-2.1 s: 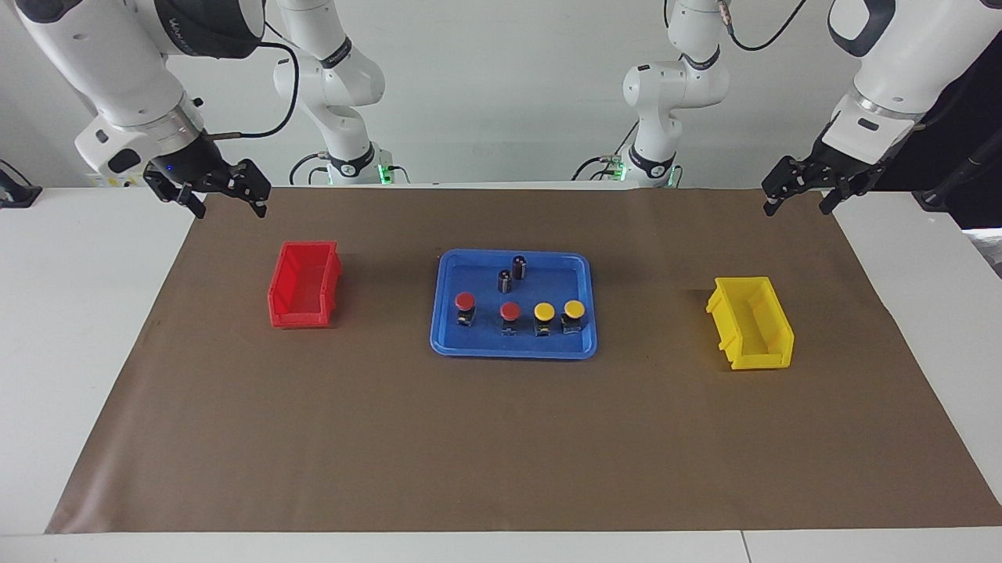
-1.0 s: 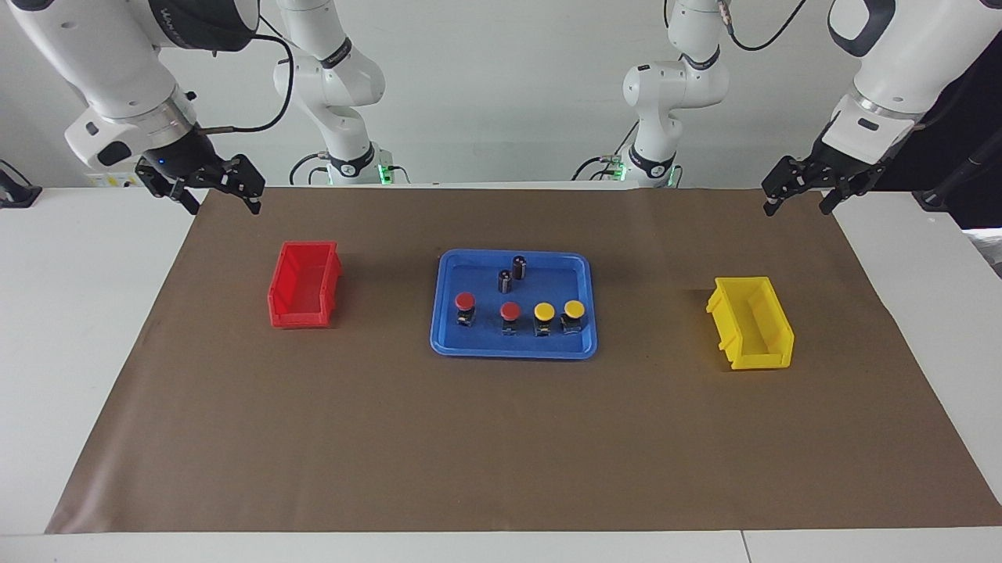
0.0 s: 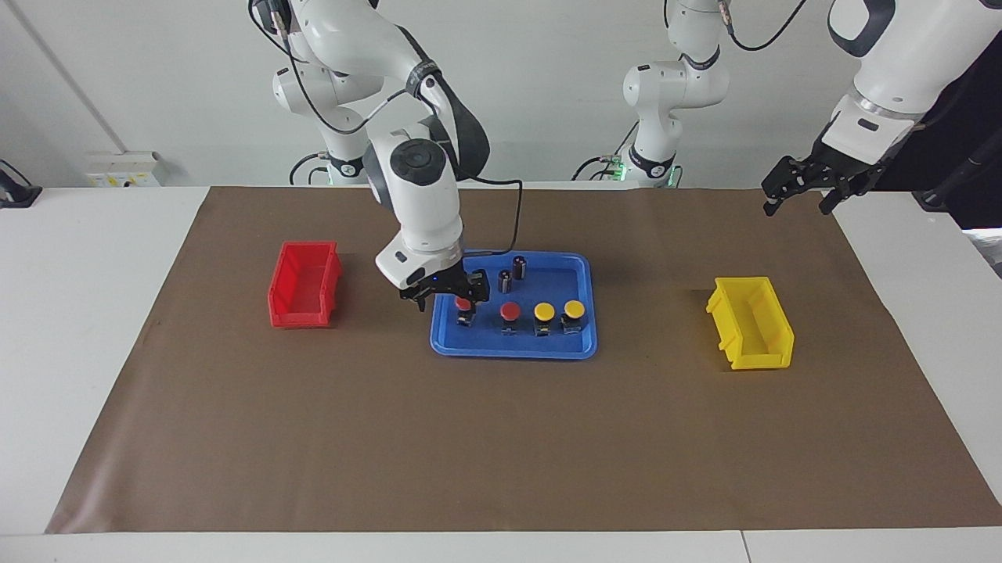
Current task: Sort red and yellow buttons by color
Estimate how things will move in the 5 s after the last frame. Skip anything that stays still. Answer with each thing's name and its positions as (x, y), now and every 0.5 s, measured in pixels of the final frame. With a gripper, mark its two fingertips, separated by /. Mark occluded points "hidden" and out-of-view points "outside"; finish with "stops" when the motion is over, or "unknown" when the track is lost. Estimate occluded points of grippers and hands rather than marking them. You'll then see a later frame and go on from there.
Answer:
red push button: (465, 308) (465, 308) (465, 308) (465, 308) (462, 309) (433, 306) (333, 283) (311, 269) (293, 269) (300, 270) (307, 273)
yellow push button: (573, 316) (573, 316) (573, 316) (573, 316) (573, 316) (573, 316) (573, 316) (574, 315) (582, 312) (687, 271) (766, 287)
robot's left gripper: (772, 211)/(824, 210) (770, 213)/(822, 211) (769, 213)/(821, 211) (721, 247)/(770, 242) (600, 290)/(644, 284) (574, 309)/(605, 302) (565, 315)/(593, 309) (564, 312)/(584, 309) (573, 309)/(590, 305) (683, 262)/(703, 257) (802, 274)/(822, 271)
robot's right gripper: (421, 308)/(468, 310) (444, 310)/(484, 310) (444, 310)/(478, 311) (448, 309)/(479, 309) (452, 308)/(477, 308) (425, 311)/(445, 311) (319, 278)/(340, 279) (292, 264)/(312, 265) (282, 265)/(300, 265) (289, 268)/(307, 268) (300, 271)/(317, 271)

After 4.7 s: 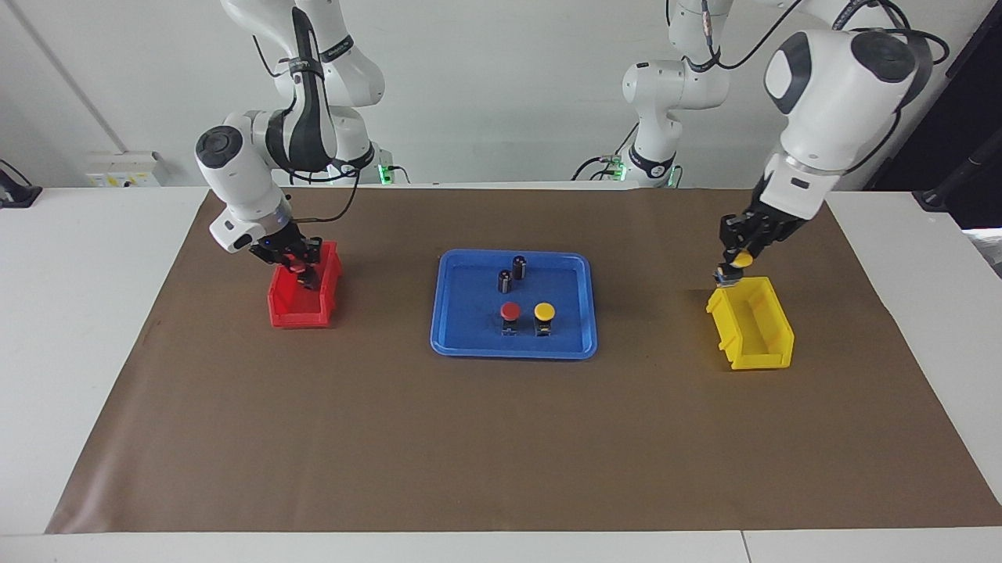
red push button: (509, 317) (509, 317) (509, 317) (509, 317) (509, 317) (509, 317) (509, 317) (509, 317) (470, 308) (367, 287) (280, 277)
yellow push button: (734, 267) (781, 296) (761, 309) (751, 311) stops
robot's left gripper: (733, 259)/(753, 256) (793, 287)/(812, 284) (758, 302)/(776, 300) (745, 308)/(763, 306) (742, 307)/(775, 303) (771, 278)/(816, 274) (788, 229)/(841, 231) (756, 225)/(812, 231) (757, 226)/(813, 231) (676, 252)/(728, 252) (589, 294)/(635, 291)
robot's right gripper: (293, 271)/(311, 271) (295, 271)/(320, 270) (280, 266)/(308, 265) (371, 279)/(407, 279) (480, 304)/(513, 306) (497, 322)/(528, 325) (494, 320)/(525, 323) (496, 318)/(523, 321) (490, 321)/(509, 323) (327, 269)/(350, 269) (264, 275)/(285, 274)

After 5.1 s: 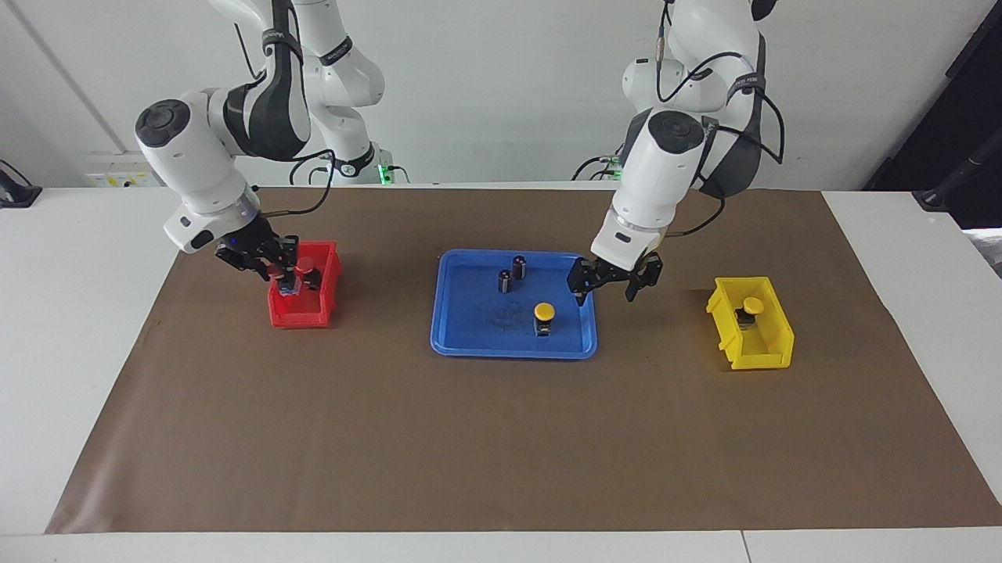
red push button: (283, 281) (293, 286) (303, 291) stops
yellow push button: (543, 319) (543, 319) (543, 319) (543, 319) (580, 301) (712, 294) (758, 309) (770, 321) (765, 329) (761, 337) (762, 339)
robot's left gripper: (579, 307)/(623, 302) (539, 319)/(580, 311) (530, 323)/(565, 316) (535, 324)/(556, 319) (555, 309)/(574, 303) (718, 295)/(739, 291) (779, 306)/(799, 304) (768, 321)/(787, 320) (761, 329)/(780, 328) (757, 342)/(775, 340) (758, 340)/(777, 339)
robot's right gripper: (271, 278)/(291, 277) (281, 284)/(301, 282) (288, 291)/(307, 290) (294, 294)/(313, 292) (290, 293)/(314, 291) (267, 277)/(296, 273) (217, 243)/(272, 237) (180, 211)/(239, 209) (197, 209)/(256, 208) stops

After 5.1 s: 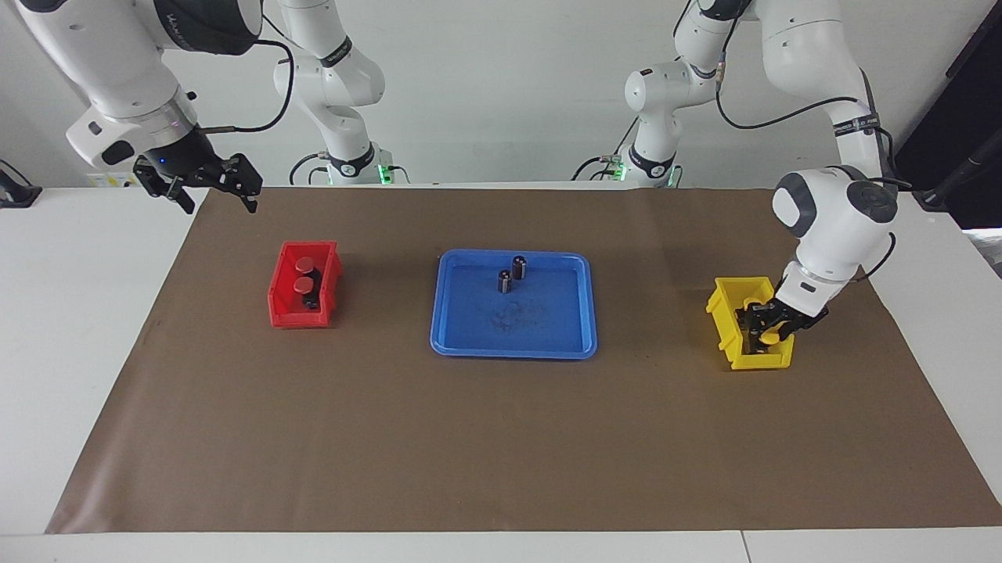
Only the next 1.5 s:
robot's left gripper: (755, 340)/(781, 339) (754, 332)/(791, 331) (764, 297)/(811, 296) (768, 253)/(820, 252)

